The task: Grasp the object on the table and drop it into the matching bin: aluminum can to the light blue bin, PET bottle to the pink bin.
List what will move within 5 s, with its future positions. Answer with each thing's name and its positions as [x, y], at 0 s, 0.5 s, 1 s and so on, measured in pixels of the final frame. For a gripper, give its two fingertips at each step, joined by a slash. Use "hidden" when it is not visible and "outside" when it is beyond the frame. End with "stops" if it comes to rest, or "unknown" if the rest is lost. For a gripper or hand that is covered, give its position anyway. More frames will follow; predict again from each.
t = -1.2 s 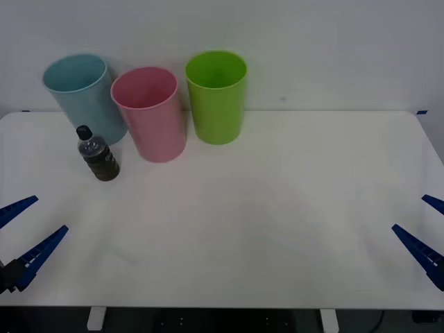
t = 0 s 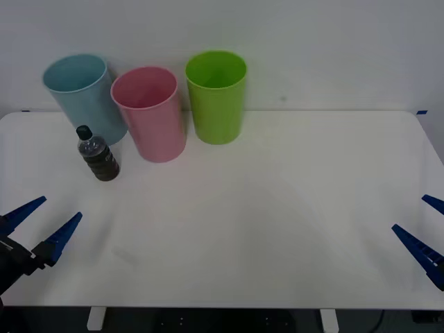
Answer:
plastic bottle with black cap: [98, 155] [98, 155] [98, 155] [98, 155] [98, 155] [98, 155] [98, 155] [100, 155] [98, 156] [80, 154] [69, 129]
robot's left gripper: [76, 213]/[43, 199] [85, 207]/[49, 198] [97, 194]/[61, 191] [104, 181]/[69, 180] [110, 168]/[75, 168] [118, 157]/[84, 157] [122, 155]/[88, 155] [112, 154]/[97, 154] [105, 155]/[99, 155] [91, 155]/[85, 155] [59, 135]/[52, 134]

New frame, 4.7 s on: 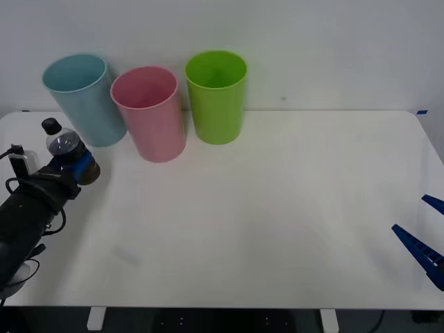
plastic bottle with black cap: [72, 153] [68, 117] [64, 81] [66, 51] [96, 45] [118, 42] [142, 108] [154, 114] [157, 116] [151, 121] [148, 126]
robot's left gripper: [81, 151]/[74, 151] [50, 120]/[43, 120] [44, 71]/[38, 70] [83, 48]/[77, 47] [122, 41]/[116, 40] [126, 42]/[120, 41] [141, 41]/[109, 37] [140, 44]/[107, 41] [107, 59]/[74, 56] [63, 100]/[30, 92] [24, 155]/outside

